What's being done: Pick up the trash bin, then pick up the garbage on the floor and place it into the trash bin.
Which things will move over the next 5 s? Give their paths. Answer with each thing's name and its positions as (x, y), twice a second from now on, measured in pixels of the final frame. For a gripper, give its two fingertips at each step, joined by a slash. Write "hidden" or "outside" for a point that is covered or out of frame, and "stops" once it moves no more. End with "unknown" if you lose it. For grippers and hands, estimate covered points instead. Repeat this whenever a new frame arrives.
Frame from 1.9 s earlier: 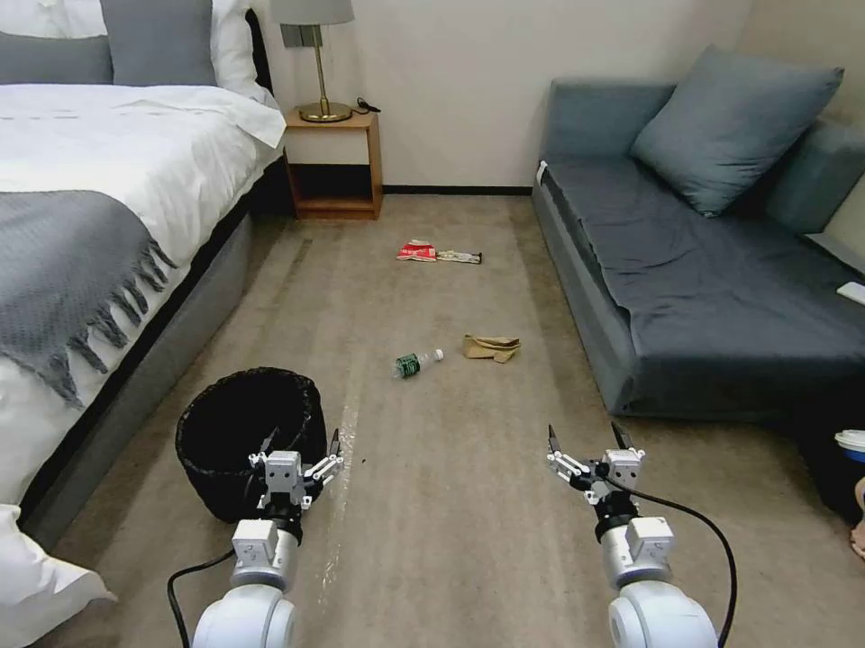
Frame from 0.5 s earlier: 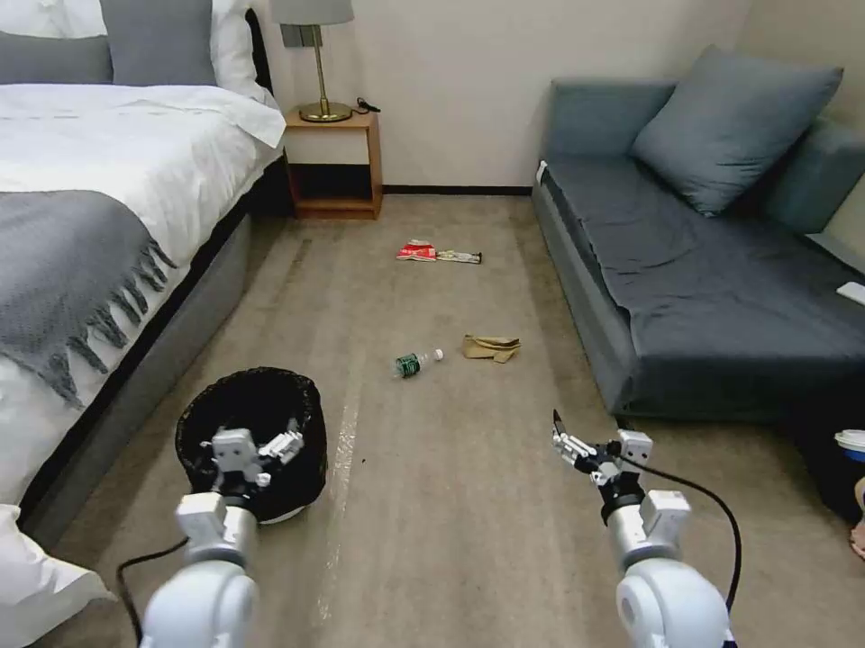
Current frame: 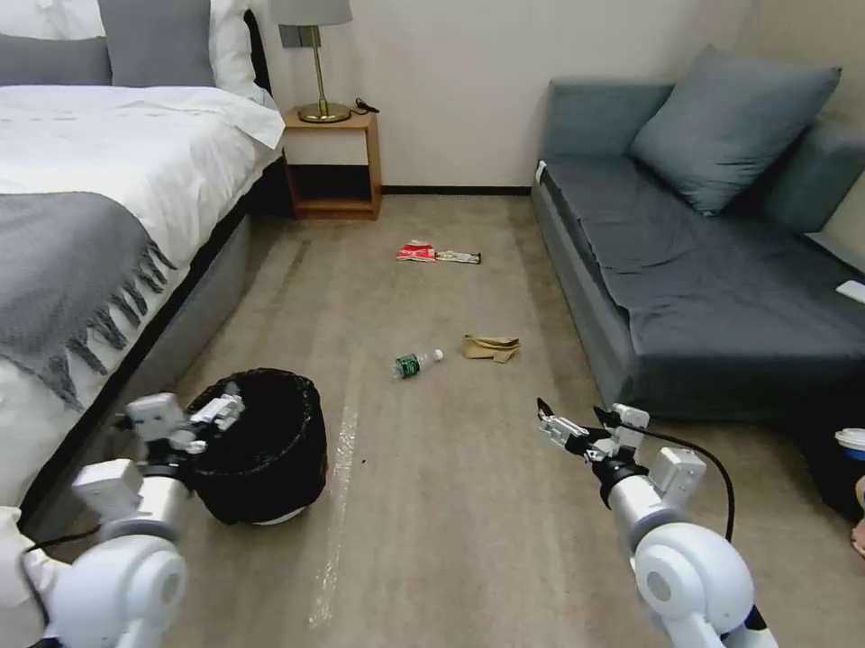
black lined trash bin: (251, 444) (251, 444) (251, 444) (251, 444) (251, 444) (254, 441) (249, 434) (214, 423) (205, 421) (214, 426) (217, 427)
plastic bottle with green label: (416, 363) (416, 363) (416, 363) (416, 363) (416, 363) (416, 363) (416, 363) (416, 363) (416, 366) (415, 372) (414, 391)
crumpled brown paper: (491, 348) (491, 348) (491, 348) (491, 348) (491, 348) (491, 348) (491, 348) (491, 348) (491, 351) (492, 355) (495, 374)
robot's left gripper: (168, 391)/(235, 377) (153, 396)/(220, 382) (120, 418)/(183, 395) (143, 458)/(195, 427) (170, 467)/(206, 440) (204, 456)/(215, 448) (193, 442)/(193, 441) (133, 429)/(133, 429) (125, 421)/(126, 420) (137, 426)/(138, 426) (141, 429)/(141, 429)
robot's right gripper: (594, 409)/(539, 401) (608, 391)/(553, 387) (613, 395)/(559, 388) (617, 397)/(562, 389) (615, 394)/(560, 387) (609, 395)/(554, 388) (601, 399)/(547, 392) (589, 392)/(537, 384) (591, 392)/(539, 384) (592, 395)/(540, 388) (591, 400)/(539, 393)

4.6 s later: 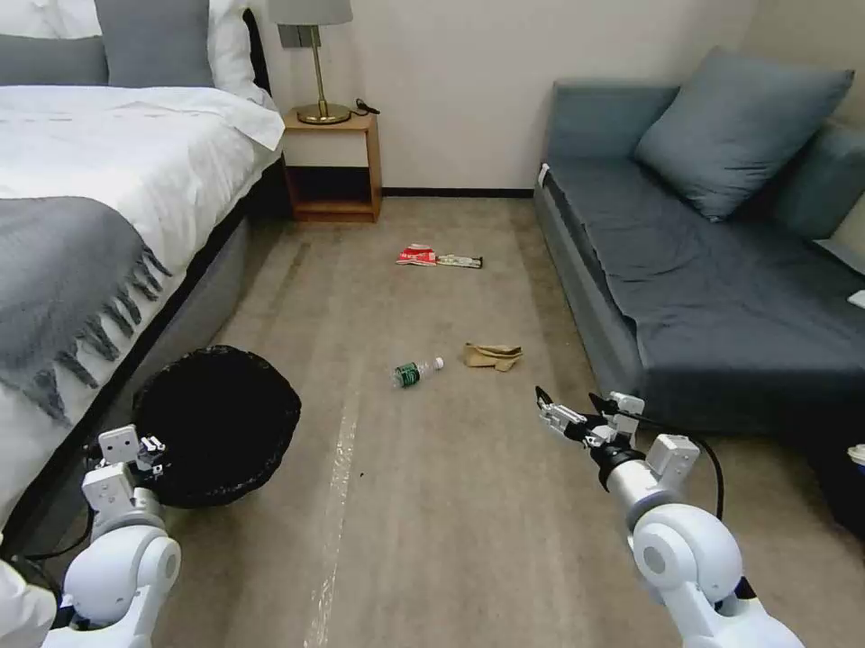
black lined trash bin: (216, 427) (218, 427) (219, 428) (221, 429) (222, 432) (223, 435) (227, 434) (240, 430) (242, 440) stops
plastic bottle with green label: (415, 373) (414, 396) (413, 419) (412, 443) (410, 474) (408, 509) (408, 544) (407, 556) stops
crumpled brown paper: (492, 356) (496, 378) (500, 400) (503, 422) (507, 449) (512, 479) (519, 511) (519, 521) stops
red and white wrapper: (416, 255) (416, 266) (416, 277) (416, 289) (415, 303) (413, 318) (413, 332) stops
yellow and silver wrapper: (459, 261) (461, 272) (462, 284) (464, 296) (465, 309) (465, 324) (467, 339) stops
robot's left gripper: (138, 426)/(139, 426) (141, 429)/(142, 429) (143, 428)/(144, 427) (146, 428)/(146, 428) (147, 431)/(147, 431) (147, 434)/(147, 434) (153, 429)/(154, 429) (166, 419)/(167, 419) (171, 427)/(172, 427) stops
robot's right gripper: (593, 396)/(541, 389) (591, 401)/(539, 394) (588, 405)/(536, 398) (583, 408)/(532, 401) (581, 414)/(530, 408) (575, 422)/(525, 416) (561, 421)/(512, 424) (496, 410)/(459, 438) (429, 466)/(411, 516) (417, 515)/(407, 570) (400, 527)/(392, 584)

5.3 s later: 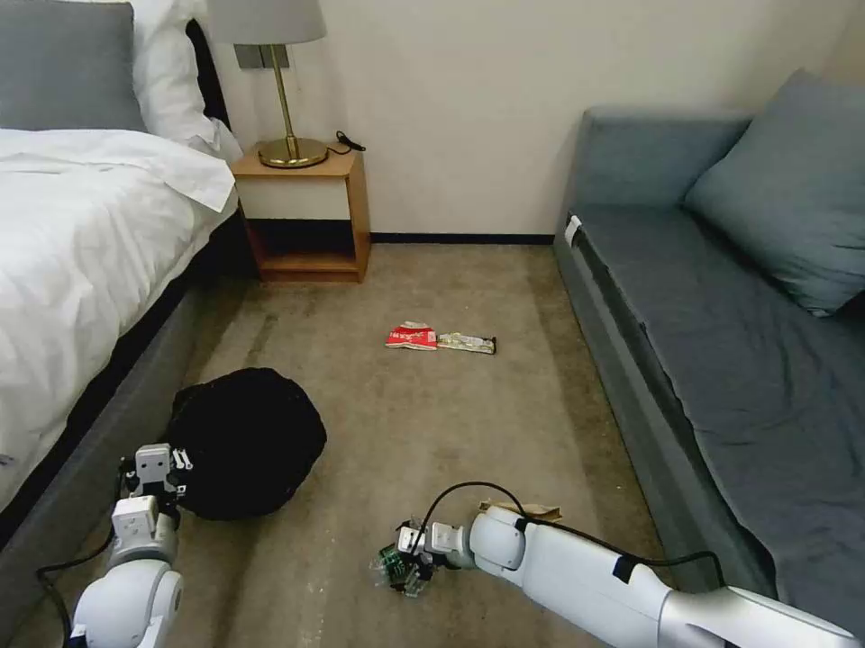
black lined trash bin: (245, 444) (249, 447) (245, 450) (250, 450) (260, 448) (270, 446) (276, 443) (283, 440) (277, 442) (267, 447) (269, 450)
plastic bottle with green label: (407, 558) (406, 555) (406, 556) (387, 508) (353, 428) (326, 364) hidden hidden hidden (251, 479) (264, 482)
robot's left gripper: (172, 431)/(173, 430) (177, 433)/(177, 433) (179, 439)/(179, 439) (164, 442)/(164, 442) (177, 442)/(178, 442) (205, 432)/(206, 432) (215, 427)/(216, 427) (217, 430)/(217, 430) (208, 436)/(209, 436) (196, 439)/(196, 439) (199, 442)/(200, 442)
robot's right gripper: (397, 530)/(391, 585) (398, 542)/(394, 567) (401, 555)/(399, 573) (407, 523)/(403, 540) (395, 397)/(384, 410) (317, 360)/(303, 368) (279, 390)/(264, 396) (299, 430)/(271, 448) (315, 416)/(270, 445) (419, 441)/(388, 481) (483, 483)/(459, 524)

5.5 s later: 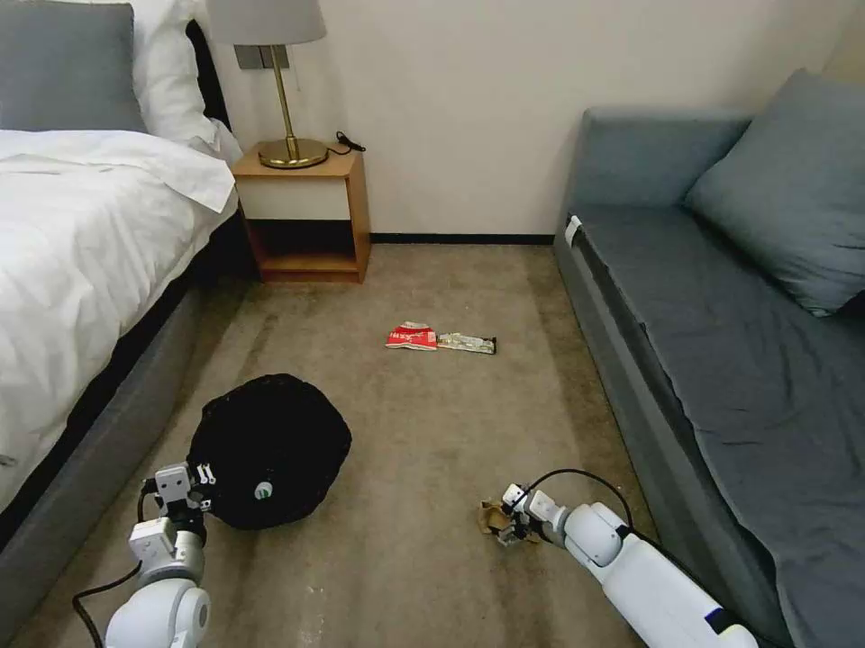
black lined trash bin: (269, 452) (270, 453) (271, 453) (280, 454) (281, 454) (297, 448) (307, 447) (296, 447) (259, 443) (247, 447) (249, 451)
plastic bottle with green label: (266, 483) (267, 484) (268, 485) (275, 485) (278, 485) (292, 479) (299, 478) (292, 478) (255, 474) (243, 479) (245, 483)
crumpled brown paper: (519, 521) (513, 508) (508, 495) (443, 427) (357, 419) (304, 443) (292, 445) (308, 436) (274, 433) (262, 439) (264, 443)
robot's left gripper: (200, 445)/(201, 445) (201, 446)/(202, 446) (202, 445)/(202, 445) (211, 443)/(212, 443) (213, 447)/(214, 447) (230, 438)/(231, 438) (239, 435)/(239, 435) (226, 436)/(227, 436) (185, 436)/(185, 436) (174, 442)/(174, 442) (176, 447)/(177, 447)
robot's right gripper: (512, 490)/(492, 526) (505, 504)/(497, 520) (499, 497)/(498, 498) (438, 412)/(437, 412) (354, 392)/(353, 392) (285, 429)/(284, 430) (304, 419)/(285, 432) (333, 407)/(288, 436) (427, 399)/(383, 413) (480, 389)/(438, 396) (479, 396)/(437, 403)

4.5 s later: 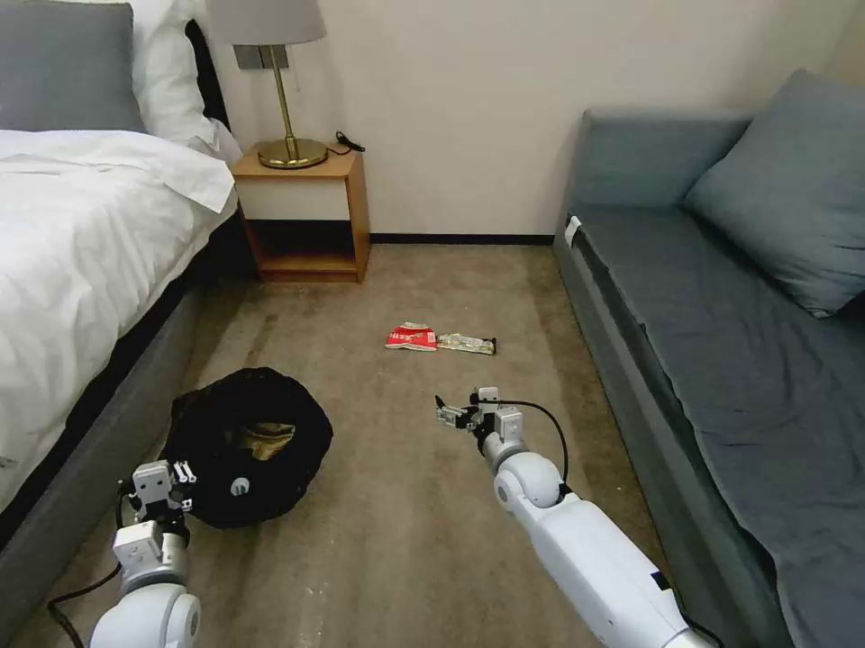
black lined trash bin: (247, 447) (249, 451) (250, 455) (254, 459) (257, 462) (261, 466) (259, 468) (258, 470) stops
plastic bottle with green label: (243, 479) (245, 483) (246, 487) (249, 491) (252, 495) (255, 498) (255, 500) (255, 501) (253, 504) (247, 506) (245, 508)
crumpled brown paper: (262, 439) (264, 443) (265, 448) (267, 452) (269, 455) (272, 459) (272, 460) (272, 462) stops
red and white wrapper: (412, 337) (412, 350) (412, 363) (412, 390) (412, 416) (412, 443) (411, 480) (409, 517) stops
yellow and silver wrapper: (466, 343) (468, 356) (470, 370) (474, 397) (478, 424) (481, 451) (486, 488) (491, 525) stops
robot's left gripper: (174, 442)/(174, 442) (176, 447)/(177, 447) (179, 449)/(180, 448) (184, 451)/(184, 451) (189, 454)/(189, 454) (192, 459)/(192, 459) (193, 459)/(193, 459) (191, 467)/(192, 467) (188, 467)/(189, 467) (190, 460)/(191, 460) (189, 458)/(189, 458)
robot's right gripper: (480, 389)/(438, 396) (479, 396)/(437, 403) (477, 396)/(435, 403) (475, 394)/(433, 402) (475, 395)/(434, 404) (473, 403)/(431, 414) (462, 413)/(422, 427) (414, 422)/(382, 454) (417, 457)/(397, 499) (431, 477)/(417, 523) (431, 480)/(422, 524)

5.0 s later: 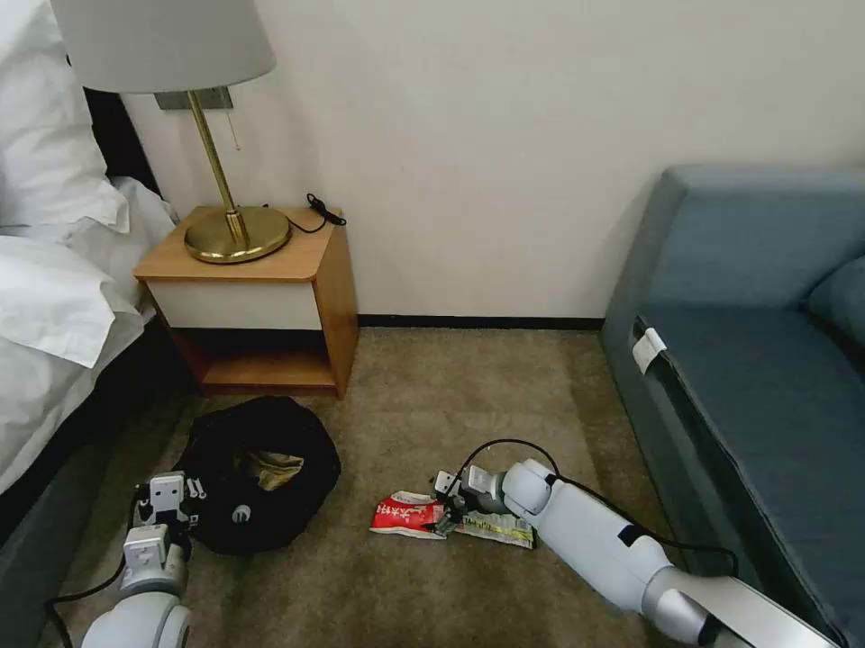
black lined trash bin: (258, 475) (263, 475) (261, 478) (256, 483) (254, 481) (268, 464) (274, 459) (279, 456) (272, 460) (261, 465) (266, 474)
plastic bottle with green label: (245, 508) (250, 506) (248, 509) (244, 514) (242, 512) (257, 495) (265, 491) (271, 489) (262, 491) (249, 496) (253, 505)
crumpled brown paper: (270, 468) (274, 468) (274, 471) (270, 475) (268, 473) (283, 456) hidden hidden (287, 450) (273, 454) hidden
red and white wrapper: (409, 517) (411, 514) (409, 516) (407, 507) (392, 454) (328, 387) (297, 417) (291, 444) (302, 460) (289, 465) (295, 474)
robot's left gripper: (189, 458)/(189, 458) (194, 458)/(195, 458) (194, 460)/(195, 459) (184, 464)/(185, 464) (183, 466)/(184, 466) (197, 448)/(198, 448) (207, 445)/(208, 445) (214, 442)/(214, 441) (196, 446)/(196, 446) (190, 448)/(191, 448) (198, 455)/(198, 455)
robot's right gripper: (431, 480)/(422, 524) (435, 496)/(432, 517) (434, 507)/(434, 507) (432, 504)/(432, 504) (423, 449)/(423, 449) (363, 395)/(363, 395) (314, 426)/(314, 426) (322, 427)/(316, 437) (346, 416)/(327, 456) (451, 449)/(440, 496) (464, 496)/(458, 545)

